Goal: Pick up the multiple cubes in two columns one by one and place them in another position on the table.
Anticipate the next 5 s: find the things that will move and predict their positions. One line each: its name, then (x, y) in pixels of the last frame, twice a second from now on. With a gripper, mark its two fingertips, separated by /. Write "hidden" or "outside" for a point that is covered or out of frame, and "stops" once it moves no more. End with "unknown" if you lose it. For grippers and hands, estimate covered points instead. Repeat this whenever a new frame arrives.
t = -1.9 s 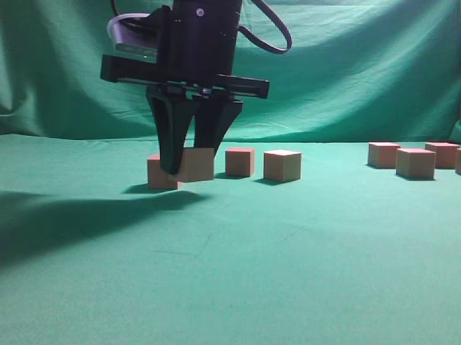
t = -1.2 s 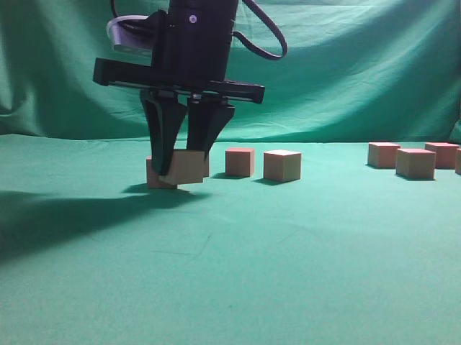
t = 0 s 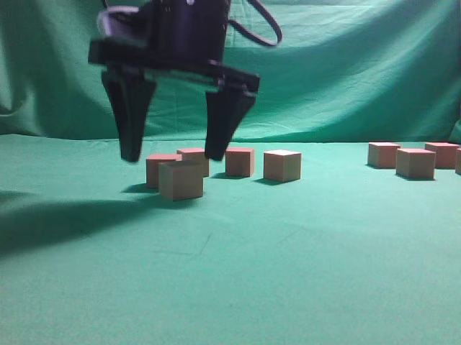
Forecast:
pink cube: hidden hidden hidden hidden hidden hidden (406, 100) (274, 148) (227, 178) (224, 183) (224, 185)
black two-finger gripper: (130, 160)/(214, 159) (170, 10)/(242, 11) outside outside outside outside (386, 105)/(426, 97) (256, 156)/(291, 144) (209, 187)/(242, 174) (207, 192)/(240, 178) (198, 139)/(246, 133)

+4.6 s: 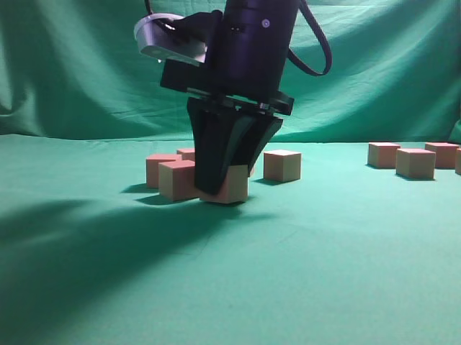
pink cube: (416, 164) (416, 164) (416, 164) (416, 164) (416, 164) (416, 153) (421, 100) (414, 66) (363, 107) (312, 147) (271, 183)
black two-finger gripper: (207, 193)/(240, 179) (197, 132)/(247, 126) (205, 92)/(268, 92) (271, 115)/(333, 114) (336, 138)/(398, 136) (389, 147)/(449, 144) (395, 103)/(444, 95) (389, 75)/(429, 64) (336, 116)/(378, 103) (284, 157)/(327, 143) (241, 193)/(285, 178)

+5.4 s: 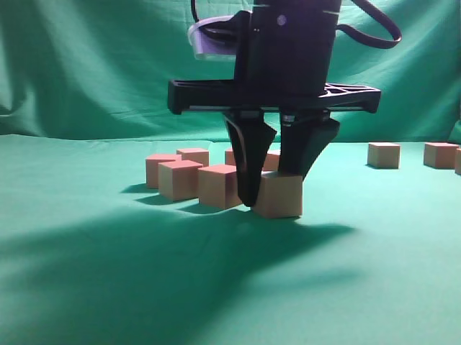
pink cube: (460, 162) (460, 162) (460, 162) (460, 162) (460, 162) (460, 162) (460, 157) (451, 35) hidden hidden (434, 0)
black two-finger gripper: (249, 206)/(290, 188) (241, 211)/(303, 203) (238, 140)/(316, 130) (276, 29)/(337, 14) outside (456, 146)/(460, 146) (458, 151)/(460, 149) outside outside outside outside

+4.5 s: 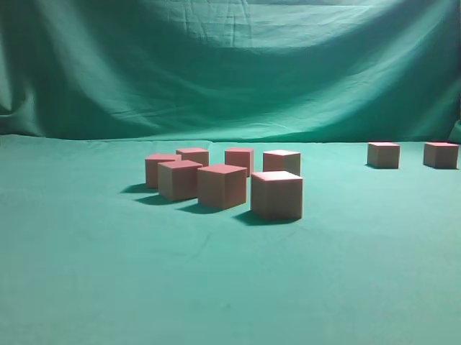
pink cube: hidden (434, 0) (367, 101) (320, 148) (274, 192) (265, 203) (271, 212) (274, 216) stops
black two-finger gripper: outside outside (341, 102)/(395, 91) (296, 150)/(343, 137) (252, 196)/(294, 181) (244, 211)/(283, 193) (249, 223)/(288, 203) (252, 192)/(309, 167) (300, 98)/(376, 69) (385, 50)/(451, 31) (390, 101)/(447, 96)

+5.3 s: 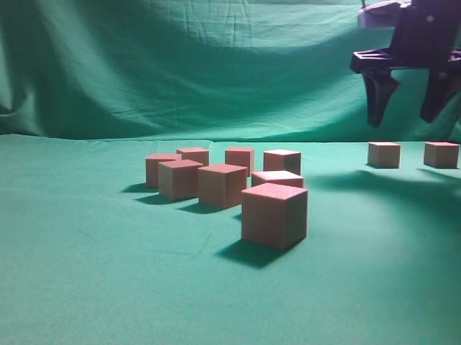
pink cube: (384, 155) (384, 155) (375, 111) hidden hidden (176, 49) (181, 165) (174, 195) (183, 221) stops
black two-finger gripper: (375, 127)/(428, 121) (367, 153)/(403, 151) (359, 117)/(388, 112) outside outside (139, 63)/(198, 48) (148, 183)/(198, 161) (144, 218)/(190, 191) (138, 236)/(193, 204) (117, 224)/(189, 190) outside

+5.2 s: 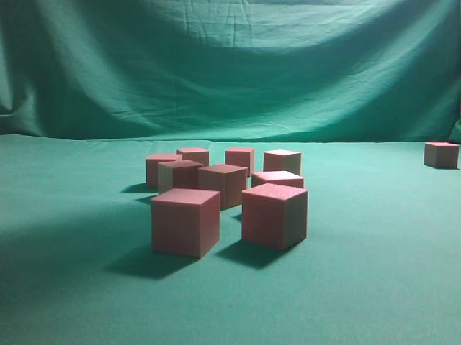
pink cube: (441, 155) (441, 155) (441, 155) (439, 144) (373, 102) (256, 43) (135, 80) (105, 174) (108, 198) (109, 213) (109, 213)
black two-finger gripper: outside (380, 76)/(433, 76) (413, 143)/(460, 141) (423, 151)/(458, 149) (359, 111)/(391, 112) (239, 52)/(276, 57) (109, 95)/(162, 100) (77, 198)/(138, 188) (67, 223)/(152, 205) (52, 173)/(147, 158) (33, 47)/(122, 50)

